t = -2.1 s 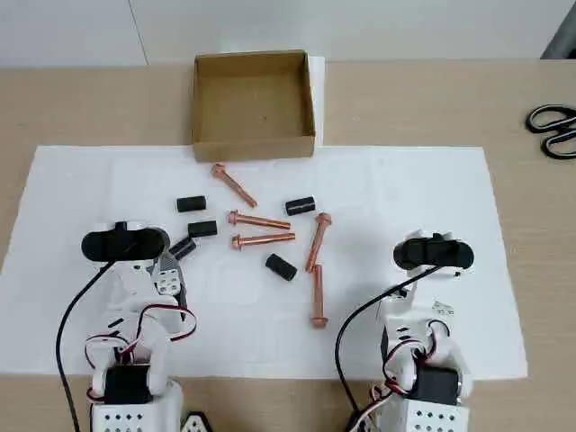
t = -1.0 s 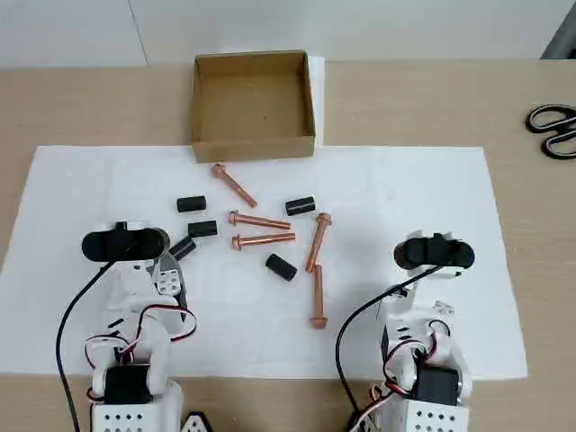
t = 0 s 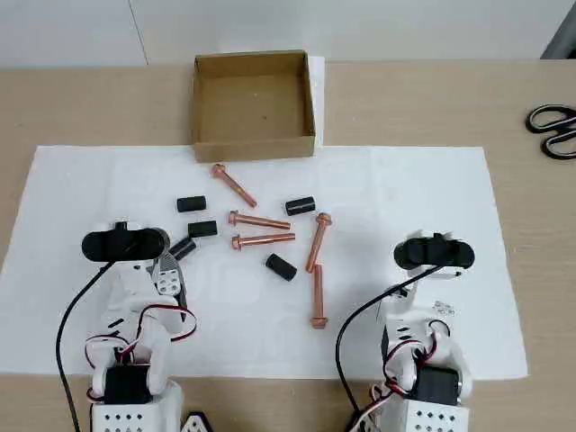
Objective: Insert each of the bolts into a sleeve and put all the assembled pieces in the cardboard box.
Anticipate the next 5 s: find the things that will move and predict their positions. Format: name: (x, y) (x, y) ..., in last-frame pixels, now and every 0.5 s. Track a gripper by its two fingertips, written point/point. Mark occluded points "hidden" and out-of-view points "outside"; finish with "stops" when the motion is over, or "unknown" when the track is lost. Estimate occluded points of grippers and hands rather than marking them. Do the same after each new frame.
black sleeve: (300, 206) (300, 206) (300, 206) (300, 206) (300, 206) (300, 206) (300, 206) hidden hidden (305, 214) (333, 213)
left gripper: (151, 238)/(159, 237) (147, 238)/(155, 237) (140, 239)/(148, 239) (150, 214)/(158, 214) (153, 200)/(161, 200) (153, 200)/(162, 201) (153, 200)/(162, 203) (153, 200)/(162, 203) (153, 200)/(162, 203) (153, 200)/(162, 203) (174, 197)/(183, 199)
right gripper: (412, 247)/(420, 248) (403, 249)/(412, 249) (389, 251)/(397, 249) (399, 245)/(407, 243) (367, 220)/(375, 219) (304, 210)/(311, 202) (301, 211)/(311, 191) (299, 217)/(308, 192) (298, 217)/(307, 194) (301, 219)/(309, 203) (327, 217)/(340, 207)

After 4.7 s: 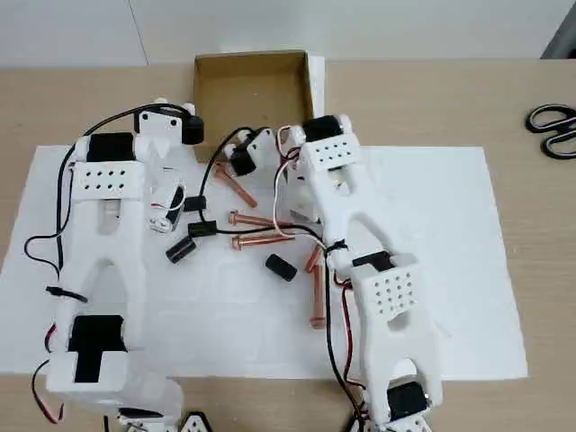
black sleeve: (305, 214) (352, 212) (380, 211) hidden hidden hidden hidden hidden (396, 229) (379, 204) (352, 203)
copper bolt: (321, 243) (321, 243) (321, 243) (321, 243) (321, 243) (321, 243) (321, 243) (331, 219) hidden (249, 149) (263, 151)
left gripper: (153, 200)/(162, 203) (188, 195)/(197, 197) (227, 193)/(237, 197) (270, 197)/(282, 203) (305, 205)/(320, 213) (311, 225)/(334, 238) (319, 227)/(332, 235) (332, 202)/(343, 208) (284, 167)/(297, 172) (251, 136)/(271, 138) (254, 134)/(276, 134)
right gripper: (301, 221)/(311, 206) (345, 215)/(360, 207) (381, 220)/(400, 219) (407, 245)/(426, 247) (427, 266)/(446, 271) (424, 274)/(443, 278) (424, 275)/(443, 280) (420, 276)/(439, 280) (393, 237)/(413, 236) (367, 201)/(390, 196) (340, 202)/(363, 193)

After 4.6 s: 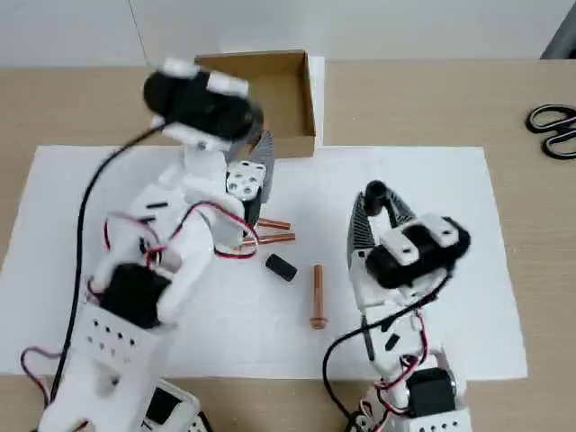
black sleeve: (374, 198) (347, 205) (319, 211) (304, 215) (307, 215) (310, 214) (313, 216) (317, 217) (331, 214) (343, 212) hidden
copper bolt: (249, 149) (266, 152) (283, 155) (295, 164) (302, 182) (309, 200) (313, 211) (318, 215) (331, 209) (341, 204) hidden
left gripper: (247, 131)/(267, 131) (256, 135)/(278, 134) (265, 140)/(289, 137) (275, 149)/(302, 147) (284, 166)/(318, 169) (293, 183)/(334, 191) (280, 174)/(331, 192) (242, 157)/(297, 183) (159, 175)/(188, 186) (91, 192)/(99, 191) (84, 209)/(91, 208)
right gripper: (362, 194)/(386, 189) (335, 204)/(357, 195) (308, 213)/(328, 200) (294, 219)/(312, 203) (297, 219)/(317, 202) (300, 219)/(321, 202) (302, 219)/(323, 201) (305, 219)/(326, 200) (319, 213)/(341, 197) (325, 195)/(348, 182) (299, 128)/(318, 118)

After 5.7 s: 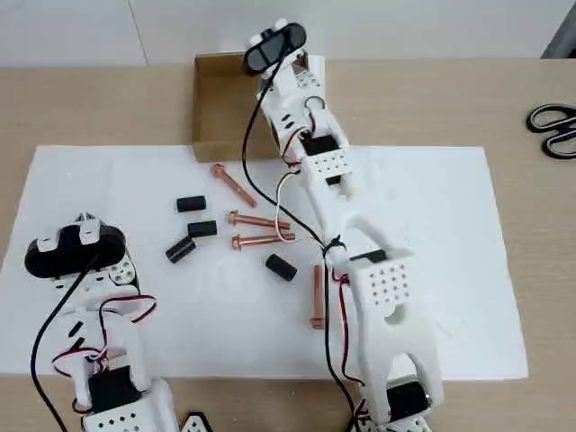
right gripper: (272, 89)/(289, 80) (276, 94)/(292, 85) (269, 96)/(296, 80) (257, 112)/(289, 97) (229, 162)/(257, 148) (201, 202)/(223, 181) (195, 213)/(208, 185) (194, 216)/(202, 187) (193, 228)/(198, 198) (196, 220)/(202, 201) (210, 201)/(217, 184)

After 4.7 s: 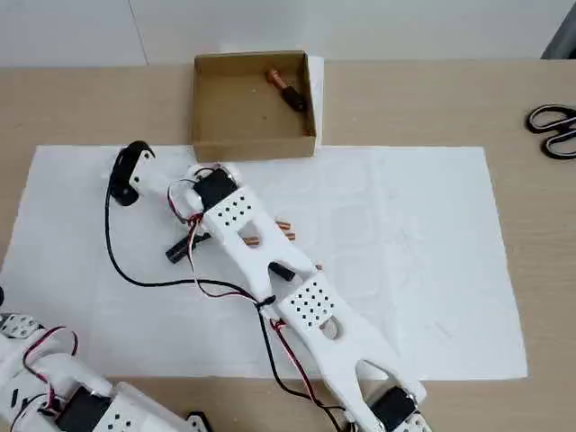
black sleeve: hidden hidden (340, 179) (339, 188) (337, 199) (337, 199) (335, 208) (332, 209) (330, 210) (335, 204) (352, 180)
left gripper: outside outside (18, 270)/(25, 265) (56, 251)/(64, 248) (121, 220)/(130, 219) (191, 184)/(200, 183) (199, 166)/(211, 165) (199, 166)/(211, 165) (200, 167)/(214, 165) (202, 176)/(227, 168) (208, 194)/(237, 180)
right gripper: (196, 219)/(203, 202) (219, 190)/(227, 173) (299, 182)/(315, 174) (330, 187)/(349, 182) (328, 198)/(347, 193) (328, 198)/(347, 193) (326, 207)/(344, 202) (323, 208)/(341, 203) (321, 209)/(339, 203) (326, 202)/(344, 198) (342, 177)/(361, 177)

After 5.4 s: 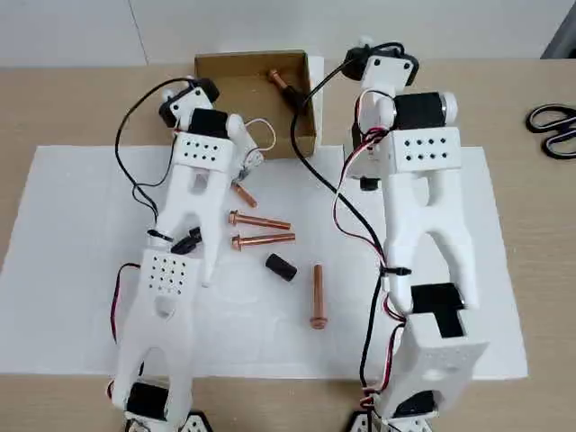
black sleeve: (369, 182) (372, 185) (372, 185) (372, 185) (372, 185) (364, 193) (355, 203) (351, 203) hidden hidden (324, 187)
copper bolt: (233, 185) (232, 185) (224, 196) (224, 196) (224, 196) (223, 197) (222, 197) (219, 125) (199, 54) (221, 64) (242, 74)
left gripper: (215, 190)/(239, 178) (219, 189)/(237, 178) (210, 178)/(227, 167) (199, 167)/(224, 151) (208, 201)/(241, 175) (213, 207)/(238, 186) (216, 204)/(229, 193) (209, 127)/(220, 116) (189, 53)/(205, 47) (211, 62)/(228, 58) (234, 72)/(251, 69)
right gripper: (360, 178)/(379, 180) (363, 181)/(382, 183) (363, 181)/(382, 183) (363, 181)/(382, 183) (363, 181)/(382, 183) (355, 189)/(374, 190) (346, 199)/(364, 199) (342, 200)/(361, 199) (318, 185)/(337, 180) (315, 185)/(336, 177) (312, 185)/(335, 175)

